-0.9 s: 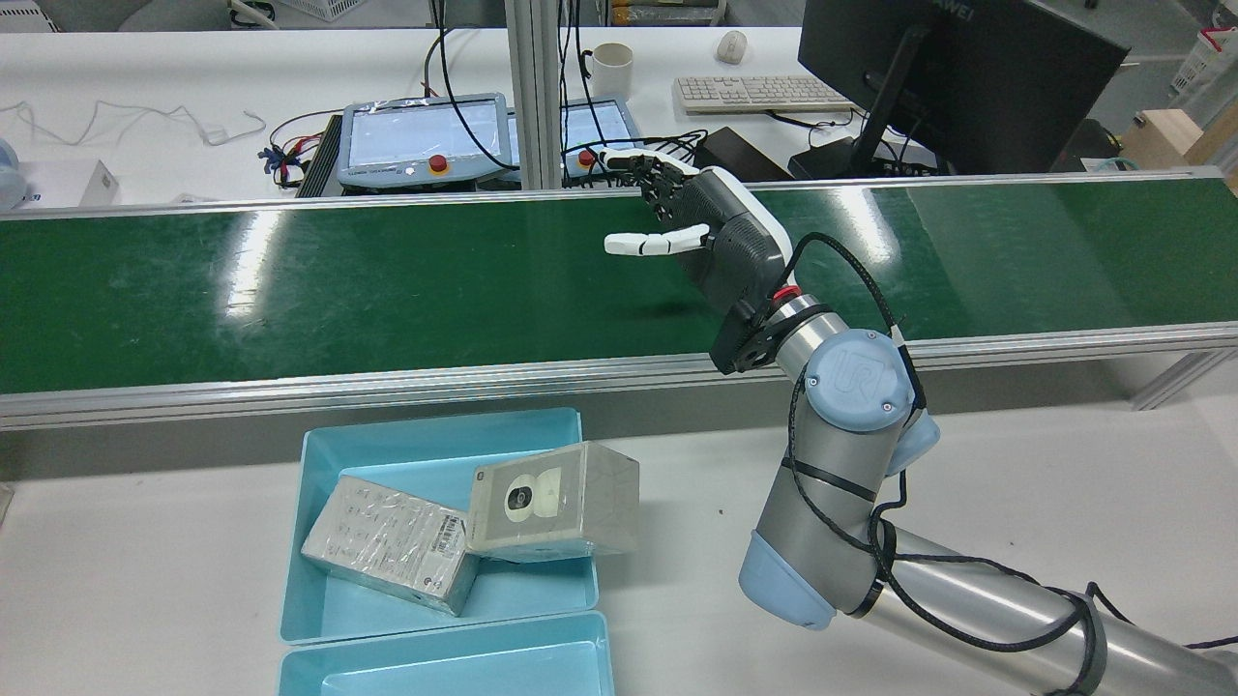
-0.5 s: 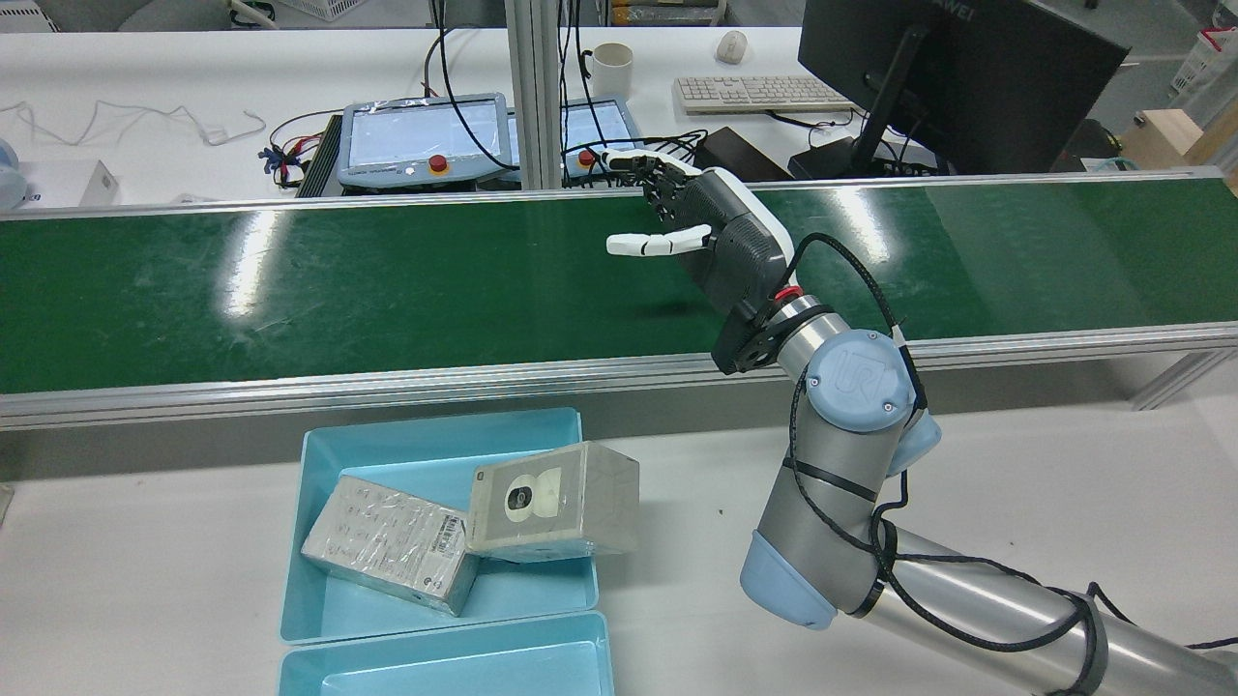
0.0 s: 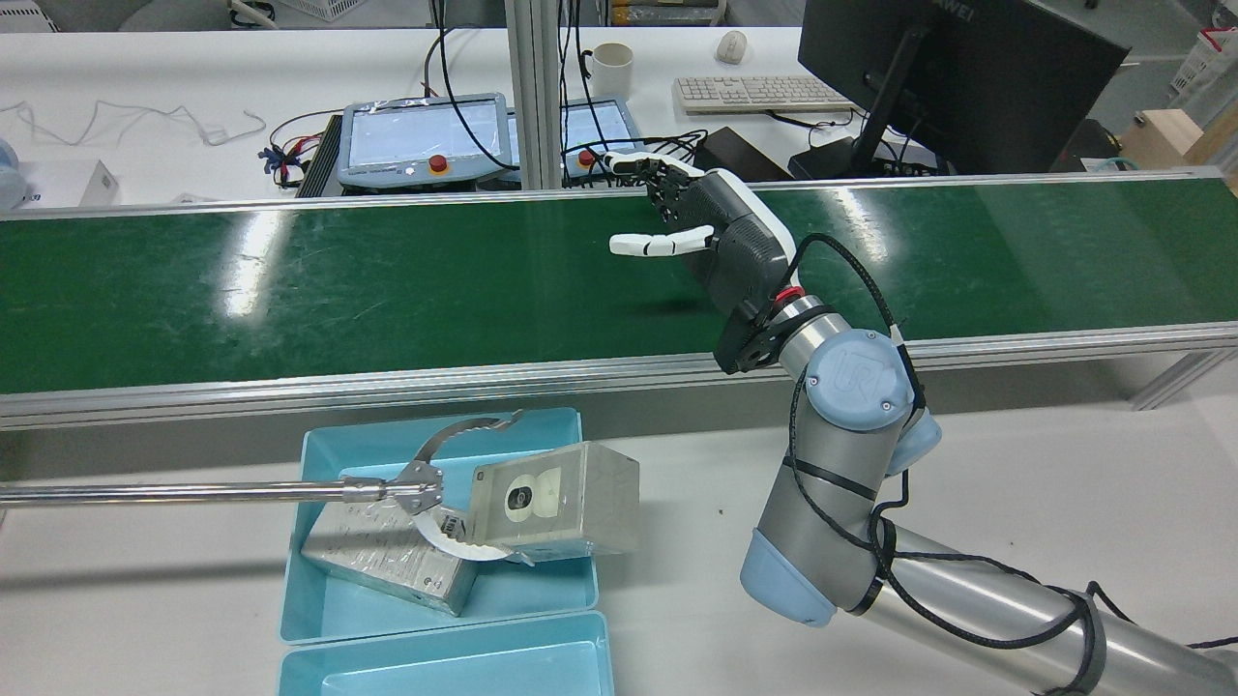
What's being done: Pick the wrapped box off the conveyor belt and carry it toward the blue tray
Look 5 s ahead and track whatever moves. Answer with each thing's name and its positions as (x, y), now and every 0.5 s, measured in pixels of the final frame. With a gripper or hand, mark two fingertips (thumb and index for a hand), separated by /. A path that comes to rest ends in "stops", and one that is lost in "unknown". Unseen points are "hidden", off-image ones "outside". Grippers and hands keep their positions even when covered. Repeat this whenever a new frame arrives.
wrapped white printed box: (553, 503) (522, 497) (288, 374) (55, 251) (37, 220) (101, 213) (147, 211) (242, 207) (286, 204) (329, 202) (398, 200)
metal reacher claw: (520, 414)/(530, 561) (507, 443)/(538, 563) outside outside outside outside outside outside outside outside outside
five-fingered robot hand: (611, 244)/(609, 162) (623, 240)/(623, 160) (629, 240)/(631, 162) (635, 240)/(639, 164) (636, 237)/(639, 160) (640, 226)/(640, 149) (634, 224)/(636, 159) (594, 205)/(604, 130) (592, 191)/(604, 116) (588, 200)/(599, 122) (583, 215)/(591, 135)

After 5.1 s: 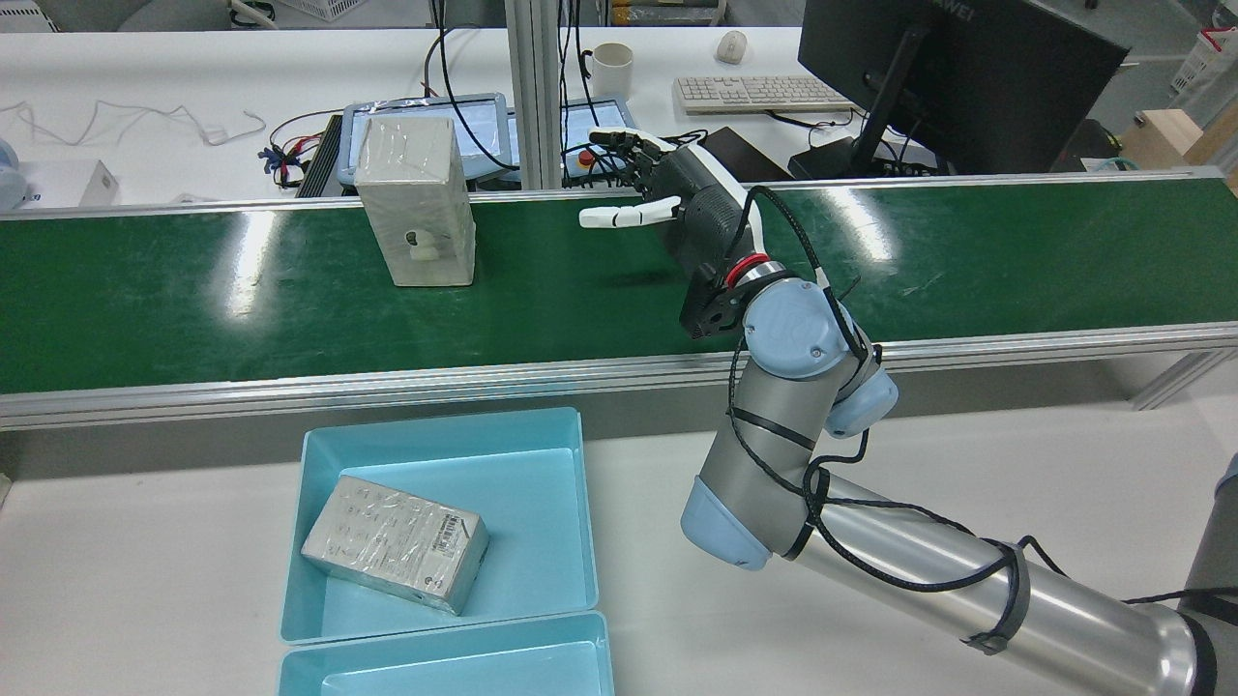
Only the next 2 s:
wrapped white printed box: (416, 199) (480, 197) (555, 195) (550, 221) (546, 247)
five-fingered robot hand: (582, 217)/(590, 137) (576, 224)/(584, 143) (571, 228)/(584, 149) (577, 266)/(573, 161) (583, 304)/(562, 173)

